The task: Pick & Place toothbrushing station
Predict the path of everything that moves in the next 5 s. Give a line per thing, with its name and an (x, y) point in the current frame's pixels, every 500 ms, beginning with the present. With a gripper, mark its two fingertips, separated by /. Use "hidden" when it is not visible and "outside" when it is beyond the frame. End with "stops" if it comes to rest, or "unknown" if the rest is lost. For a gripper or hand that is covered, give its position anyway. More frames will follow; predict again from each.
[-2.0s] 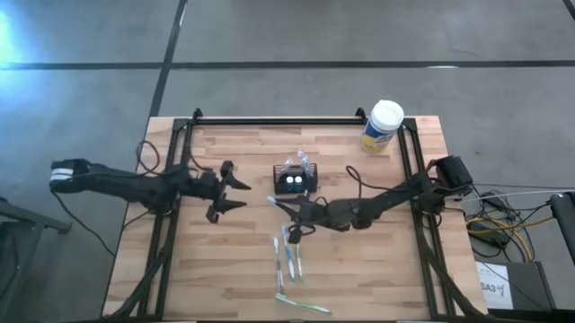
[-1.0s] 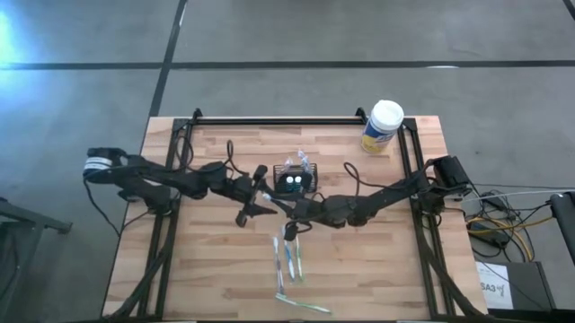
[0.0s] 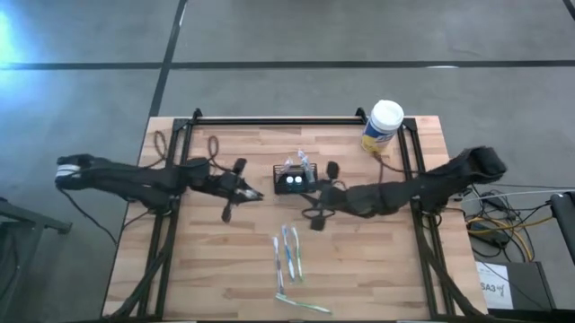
pale blue and white toothbrush: (254, 196) (225, 184) (215, 181) (215, 180) (217, 171) (247, 171) (277, 177) (280, 177) (282, 177) stops
robot's left gripper: (263, 194)/(263, 195) (227, 177)/(227, 179) (220, 175)/(220, 176) (223, 177)/(223, 178) (218, 165)/(218, 166) (263, 170)/(263, 172) (287, 167)/(287, 168) (291, 170)/(291, 172) (294, 173)/(294, 175) (288, 174)/(288, 175) (288, 174)/(288, 180)
robot's right gripper: (295, 191)/(297, 187) (335, 190)/(335, 190) (352, 188)/(352, 188) (359, 184)/(359, 184) stops

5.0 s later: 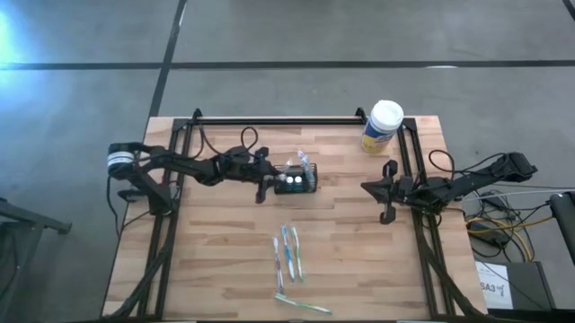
robot's left gripper: (288, 174)/(288, 180) (284, 164)/(284, 180) (247, 159)/(248, 170) (234, 175)/(234, 176) (229, 179)/(229, 180) stops
robot's right gripper: (361, 185)/(361, 185) (361, 185)/(361, 185) (360, 186)/(360, 186) (360, 186)/(360, 185) (360, 186)/(360, 186) (360, 183)/(360, 183) (361, 179)/(361, 179) (358, 181)/(358, 180) (327, 201)/(327, 201) (298, 233)/(299, 233) (296, 243)/(304, 235)

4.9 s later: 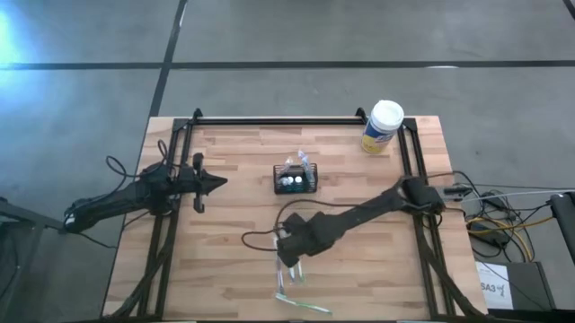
green and white toothbrush: (298, 255) (298, 255) (301, 254) (302, 253) (304, 250) (304, 242) (305, 231) (326, 220) (361, 208) (377, 202) (379, 200)
robot's right gripper: (294, 242)/(300, 235) (291, 247)/(299, 239) (299, 243)/(305, 236) (300, 246)/(307, 240) (302, 248)/(308, 241) (306, 242)/(306, 242) (301, 230)/(301, 230) (320, 219)/(321, 218) (358, 208)/(358, 208) (376, 200)/(376, 199) (375, 201)/(375, 200)

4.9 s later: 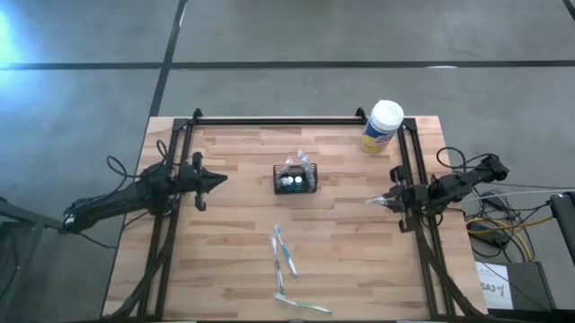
green and white toothbrush: (379, 200) (378, 199) (369, 186) (355, 173) (323, 165) (312, 168) (309, 172) stops
robot's right gripper: (375, 201)/(375, 200) (375, 200)/(375, 199) (375, 191)/(375, 190) (355, 172)/(355, 172) (323, 164)/(323, 163) (314, 165)/(314, 164) (308, 167)/(308, 166) (306, 171)/(307, 171) (307, 173)/(309, 168) (311, 170)/(313, 161) (305, 168)/(309, 159)

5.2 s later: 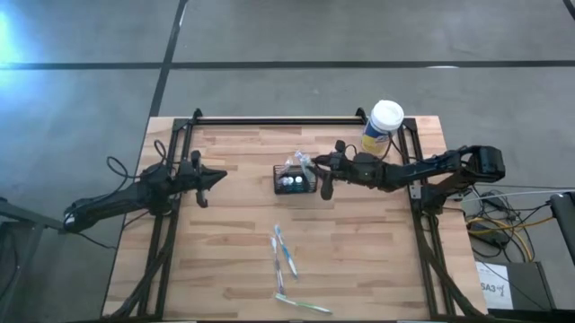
robot's left gripper: (227, 174)/(227, 174) (227, 174)/(227, 175) (227, 174)/(227, 175) (227, 174)/(227, 175) (227, 174)/(227, 175) (227, 175)/(227, 175) (228, 178)/(228, 178) (228, 179)/(228, 179) (223, 166)/(223, 166) (224, 157)/(224, 157) (255, 203)/(255, 203)
robot's right gripper: (306, 166)/(308, 160) (308, 162)/(308, 162) (317, 167)/(317, 166) (317, 171)/(317, 171) (315, 176)/(316, 172) (319, 172)/(324, 163) (350, 177)/(351, 173) (363, 176)/(363, 176) (362, 179)/(362, 178) (359, 186)/(359, 186) (359, 184)/(359, 184)

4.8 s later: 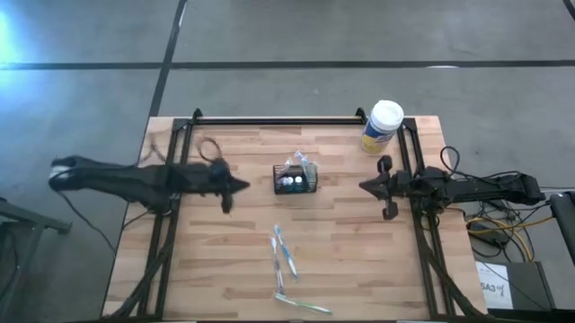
purple and white toothbrush: (278, 266) (278, 266) (278, 266) (278, 266) (270, 259) (263, 253) (263, 240) (254, 208) (235, 180) (226, 178) (225, 178)
robot's left gripper: (248, 181)/(248, 181) (263, 228)/(264, 230) (277, 250)/(283, 260) (273, 253)/(283, 262) (274, 251)/(284, 261) (265, 244)/(270, 251) (275, 242)/(276, 243) (255, 199)/(255, 201) (235, 174)/(235, 175) (227, 177)/(227, 178) (228, 179)/(229, 181)

